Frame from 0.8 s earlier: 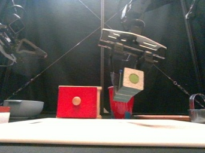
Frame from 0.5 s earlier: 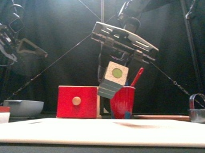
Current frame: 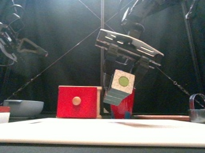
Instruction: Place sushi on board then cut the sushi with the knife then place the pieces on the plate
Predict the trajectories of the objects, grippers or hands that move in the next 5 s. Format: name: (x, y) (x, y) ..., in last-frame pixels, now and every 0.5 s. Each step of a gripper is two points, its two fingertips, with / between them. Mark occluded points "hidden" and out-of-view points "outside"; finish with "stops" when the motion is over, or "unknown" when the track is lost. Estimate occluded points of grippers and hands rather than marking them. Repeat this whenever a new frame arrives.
wooden toy sushi roll: (118, 88) (122, 88) (121, 99) (120, 109) (119, 113) stops
robot's left gripper: (43, 52)/(43, 52) (44, 53)/(44, 53) (44, 54)/(44, 54) (43, 55)/(43, 55) (44, 56)/(44, 56) (46, 52)/(46, 52) (48, 49)/(48, 49) (49, 48)/(49, 48) (49, 50)/(49, 50) stops
robot's right gripper: (102, 83)/(125, 92) (105, 83)/(128, 91) (95, 82)/(117, 93) (106, 90)/(130, 99) (101, 85)/(124, 94) (107, 50)/(123, 63) (137, 35)/(146, 49) (145, 41)/(148, 50) (148, 43)/(150, 51) (153, 37)/(158, 51) (148, 35)/(152, 50)

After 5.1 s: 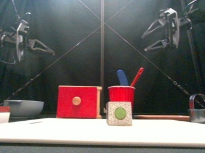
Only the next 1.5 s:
robot's left gripper: (50, 51)/(50, 51) (50, 52)/(50, 52) (49, 53)/(49, 53) (47, 57)/(47, 57)
robot's right gripper: (145, 34)/(148, 48) (145, 47)/(144, 49) (148, 65)/(140, 61) (143, 77)/(133, 71)

